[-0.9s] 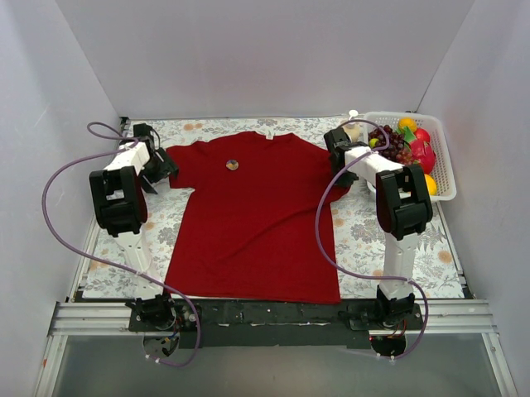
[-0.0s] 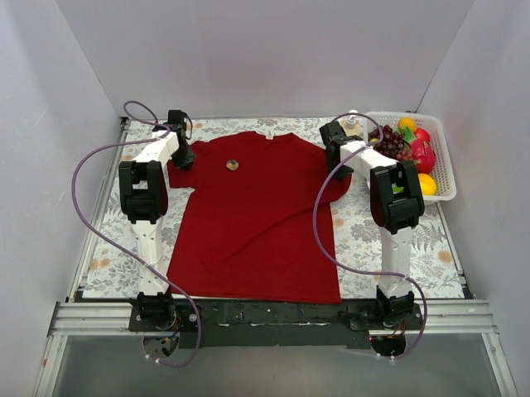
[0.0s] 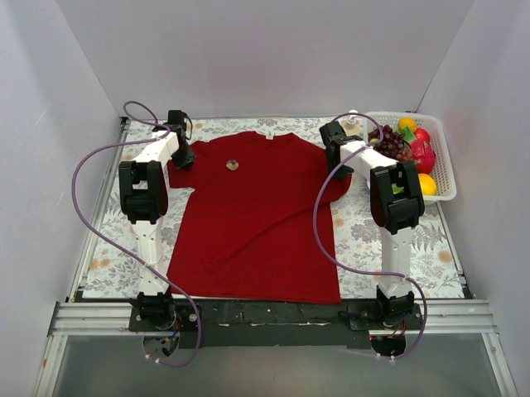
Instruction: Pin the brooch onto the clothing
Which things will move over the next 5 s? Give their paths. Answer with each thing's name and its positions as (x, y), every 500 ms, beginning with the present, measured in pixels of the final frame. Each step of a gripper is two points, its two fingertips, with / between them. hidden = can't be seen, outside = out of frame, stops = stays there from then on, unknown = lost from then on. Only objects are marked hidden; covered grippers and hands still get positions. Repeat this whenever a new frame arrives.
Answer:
round multicolored brooch: (232, 165) (225, 166) (218, 167) (218, 167) (218, 167) (218, 167) (218, 167) (218, 167) (218, 168) stops
robot's left gripper: (186, 170)/(186, 170) (164, 175)/(164, 175) (164, 175)/(164, 175) (166, 178)/(166, 178) (166, 179)/(166, 178) (166, 179)/(166, 178) (183, 186)/(189, 183) (201, 226)/(225, 216) (193, 249)/(218, 240) (192, 218)/(220, 208) (190, 183)/(217, 174)
robot's right gripper: (341, 178)/(341, 178) (345, 178)/(345, 178) (346, 173)/(346, 173) (329, 161)/(329, 161) (336, 181)/(336, 181) (348, 182)/(348, 182) (321, 174)/(321, 174) (287, 234)/(305, 225) (288, 247)/(305, 237) (276, 223)/(297, 212) (290, 194)/(315, 181)

